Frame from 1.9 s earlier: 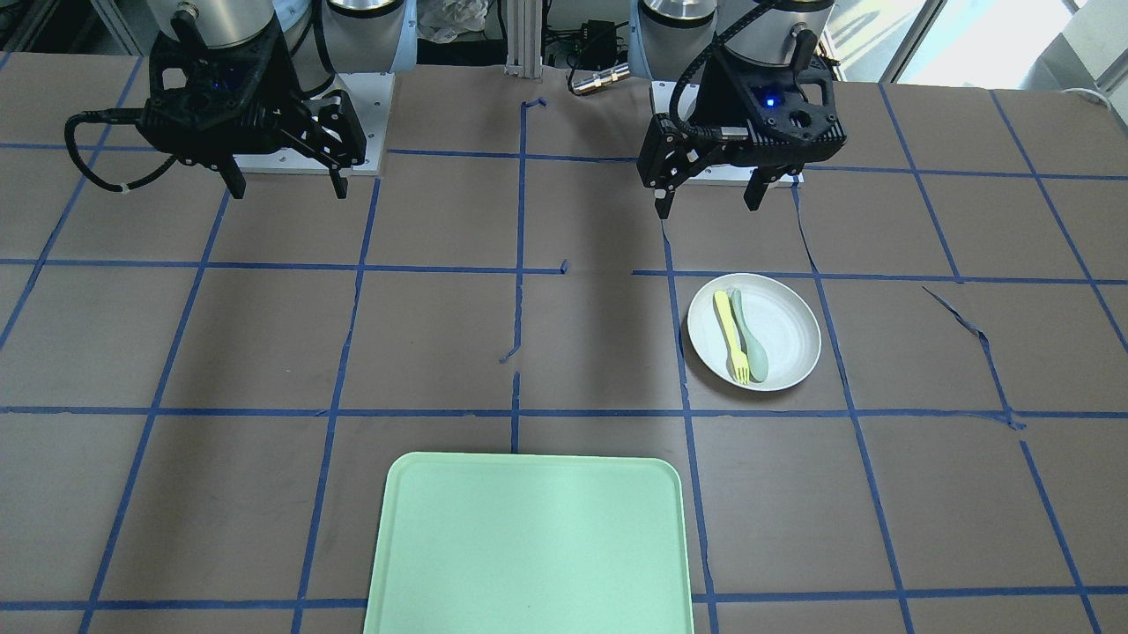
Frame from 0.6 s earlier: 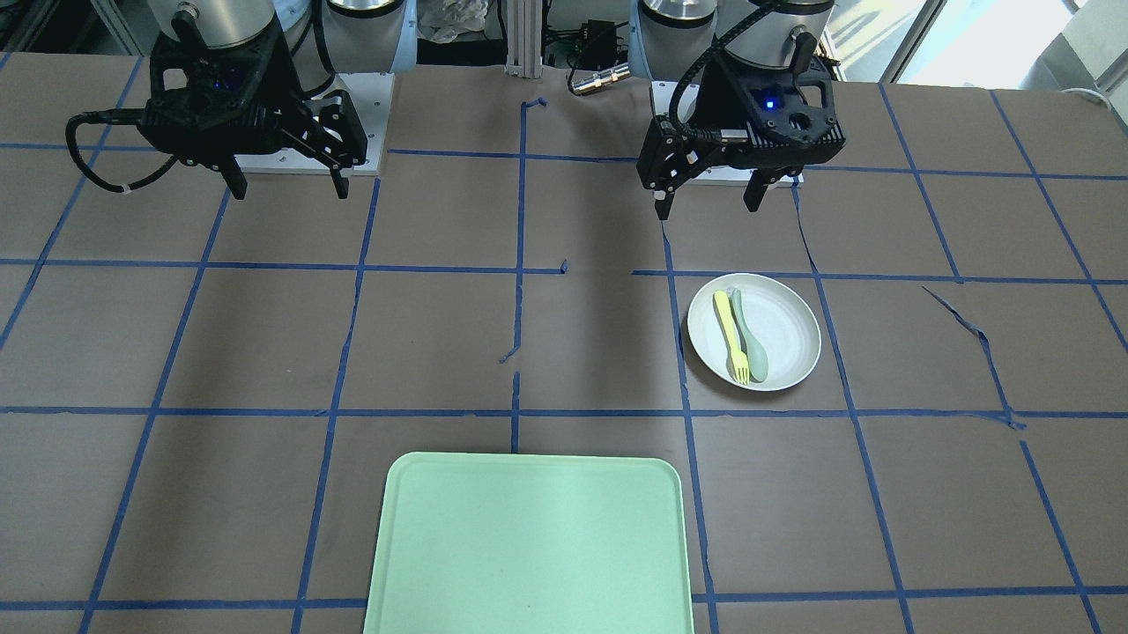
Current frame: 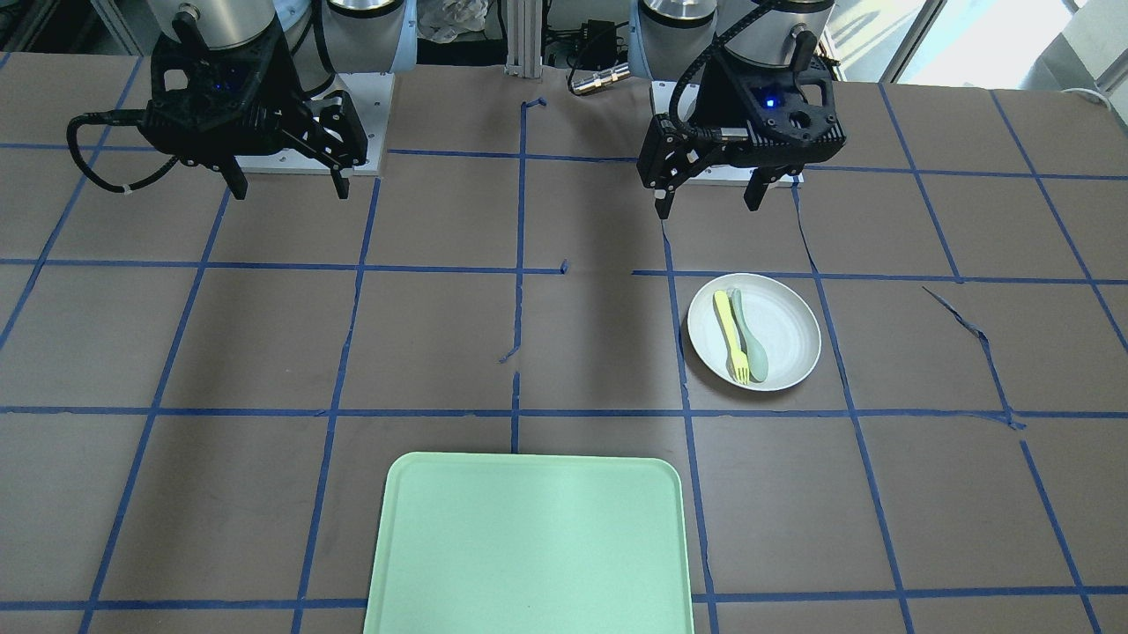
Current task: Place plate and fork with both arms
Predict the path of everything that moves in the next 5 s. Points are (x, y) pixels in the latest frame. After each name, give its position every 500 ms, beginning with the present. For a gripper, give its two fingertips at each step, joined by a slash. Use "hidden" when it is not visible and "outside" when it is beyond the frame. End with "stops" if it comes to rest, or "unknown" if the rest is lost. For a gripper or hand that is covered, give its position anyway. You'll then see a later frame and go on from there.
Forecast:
white round plate: (754, 331) (754, 331) (754, 331) (754, 331) (754, 331) (753, 334) (745, 355) (699, 397) (610, 473) (546, 546) (532, 549)
yellow plastic fork: (731, 336) (731, 336) (731, 336) (731, 336) (731, 336) (731, 340) (724, 362) (679, 405) (590, 478) (527, 550) (515, 555)
pale green spoon: (749, 336) (749, 336) (749, 336) (749, 336) (749, 336) (748, 339) (743, 359) (699, 398) (611, 467) (548, 538) (536, 542)
robot's left gripper: (745, 207)/(663, 214) (745, 207)/(664, 214) (748, 227)/(670, 233) (818, 287)/(752, 290) (836, 324)/(783, 327) (825, 335)/(790, 338) (813, 343)/(807, 344) (771, 383)/(768, 383) (672, 485)/(669, 485) (618, 550)/(615, 550) (614, 555)/(599, 553)

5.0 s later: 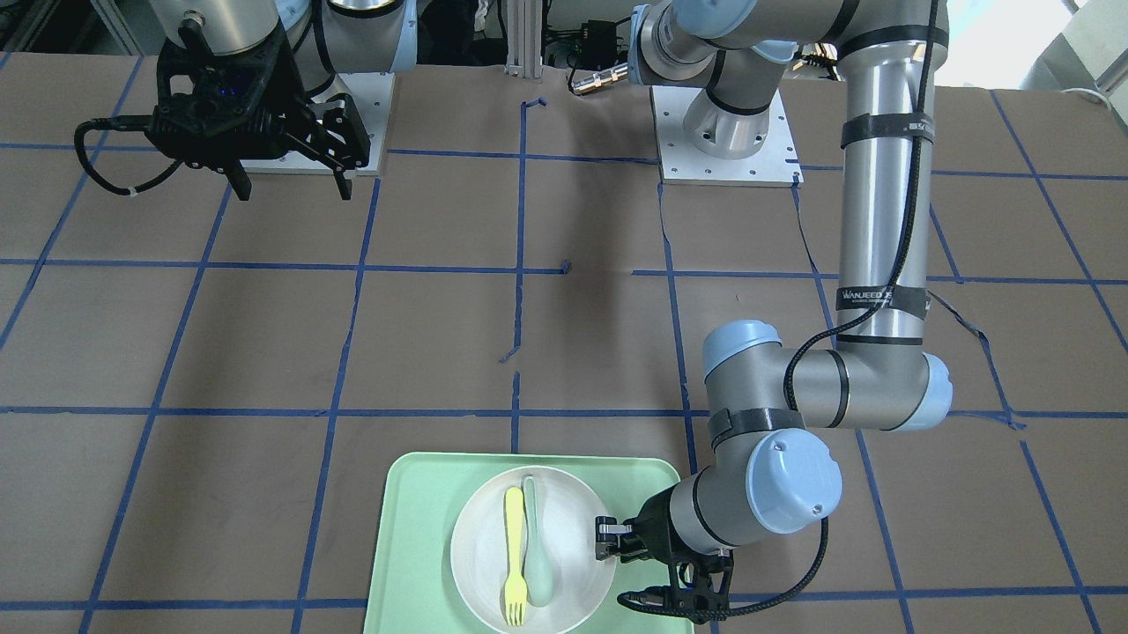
robot's left gripper: (614, 555)/(599, 553) (684, 529)/(618, 523) (758, 370)/(674, 371) (746, 236)/(664, 240) (743, 218)/(661, 222) stops
robot's right gripper: (345, 195)/(252, 196) (345, 196)/(252, 196) (346, 196)/(253, 196) (344, 198)/(251, 198) (390, 286)/(300, 286) (495, 495)/(412, 498) (558, 555)/(489, 555) (543, 543)/(498, 546) (527, 528)/(496, 530) stops

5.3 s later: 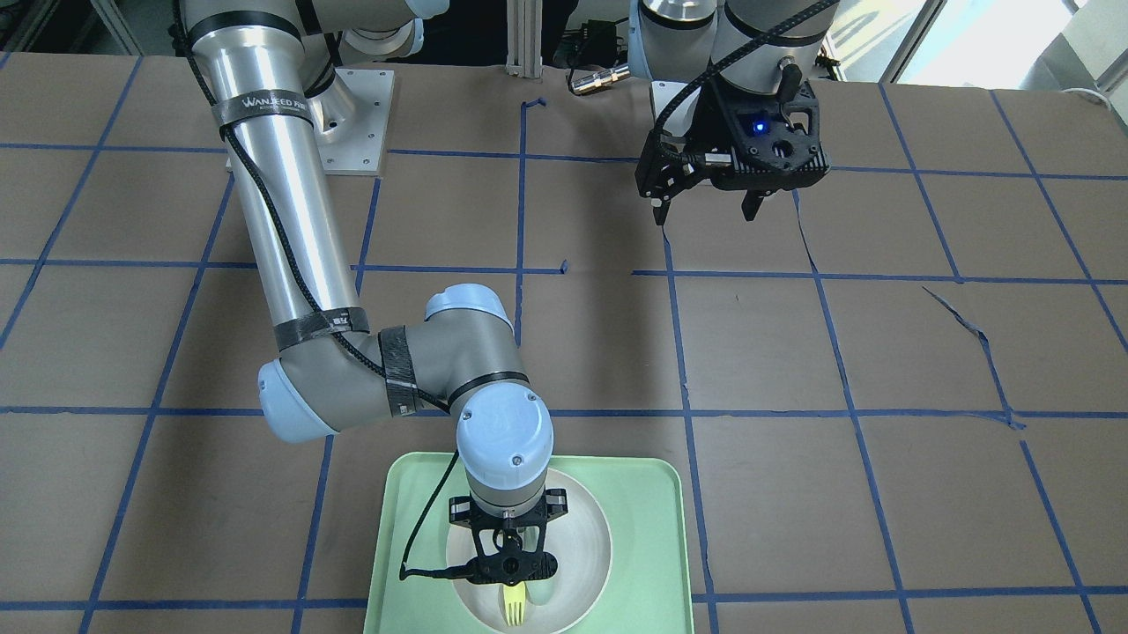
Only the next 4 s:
yellow plastic fork: (513, 555) (474, 555) (435, 556) (416, 555) stops
robot's right gripper: (519, 523)/(503, 524) (488, 528)/(471, 530) (414, 525)/(397, 526) (430, 519)/(414, 520) (435, 500)/(387, 506) (369, 373)/(284, 380) (324, 209)/(234, 216) (324, 196)/(232, 196) (321, 203)/(227, 203)

